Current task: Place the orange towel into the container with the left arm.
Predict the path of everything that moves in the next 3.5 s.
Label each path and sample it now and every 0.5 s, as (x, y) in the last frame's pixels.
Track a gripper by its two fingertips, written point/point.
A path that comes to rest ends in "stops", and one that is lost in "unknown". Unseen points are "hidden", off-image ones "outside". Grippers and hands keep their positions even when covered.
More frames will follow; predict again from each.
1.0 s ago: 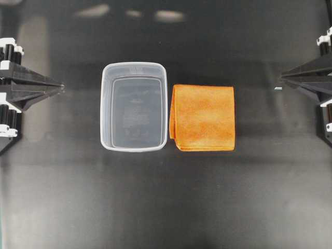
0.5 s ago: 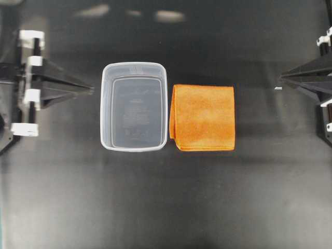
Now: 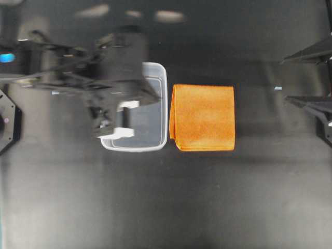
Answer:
folded orange towel: (203, 118) (203, 118) (203, 118) (203, 119) (214, 110) (149, 105) (133, 103) (136, 109)
robot's left gripper: (157, 95)/(157, 99) (203, 83)/(201, 123) (206, 99)/(203, 131) (202, 109)/(200, 129) (218, 103)/(217, 109) (142, 93)/(141, 99) (132, 95)/(132, 101) (136, 81)/(133, 112)
robot's right gripper: (292, 101)/(288, 54) outside/(328, 42) outside/(331, 42) outside/(331, 41) outside stops

